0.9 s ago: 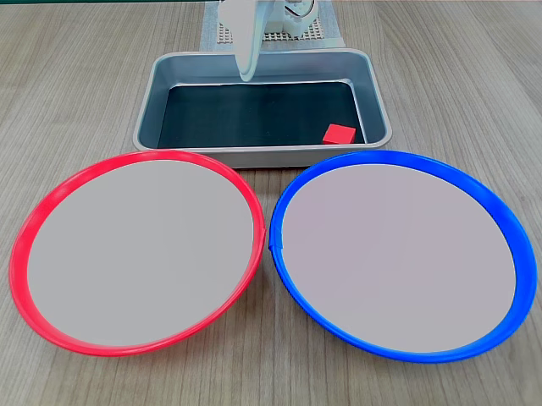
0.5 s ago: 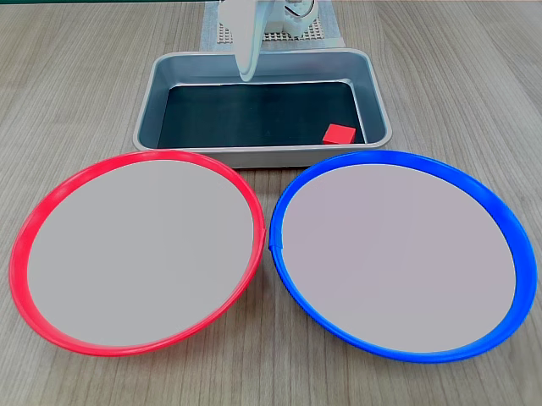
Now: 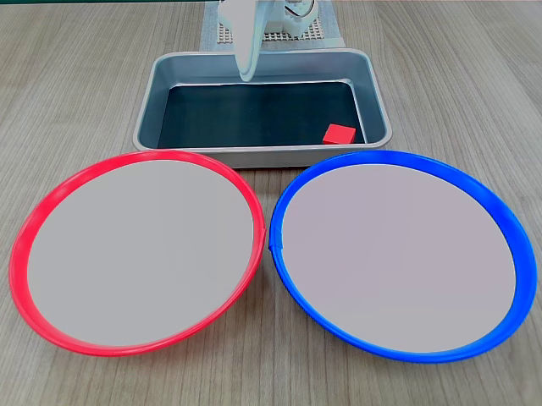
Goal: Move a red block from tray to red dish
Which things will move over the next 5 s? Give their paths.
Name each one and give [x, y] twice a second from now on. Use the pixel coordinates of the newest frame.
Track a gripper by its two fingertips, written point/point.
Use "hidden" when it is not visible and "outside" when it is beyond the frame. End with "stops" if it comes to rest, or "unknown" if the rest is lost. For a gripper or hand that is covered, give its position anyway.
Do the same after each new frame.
red block: [338, 140] [338, 140] [338, 140] [338, 140] [338, 140] [338, 140] [338, 140] [333, 135] [282, 144] [169, 184] [168, 262]
white robot gripper: [247, 80]/[245, 75] [252, 80]/[250, 75] [294, 72]/[301, 66] [310, 77]/[332, 73] [310, 89]/[348, 89] [311, 103]/[362, 107] [316, 127]/[366, 131] [316, 138]/[359, 142] [268, 147]/[300, 156] [160, 182]/[189, 200] [141, 201]/[191, 223]

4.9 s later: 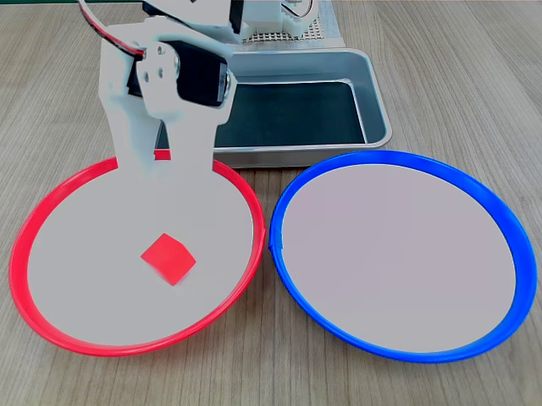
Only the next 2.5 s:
red block: [169, 259] [166, 276] [164, 286] stops
white robot gripper: [141, 201]/[191, 223] outside outside [256, 76]/[254, 69] [254, 80]/[252, 75] [254, 80]/[252, 75]

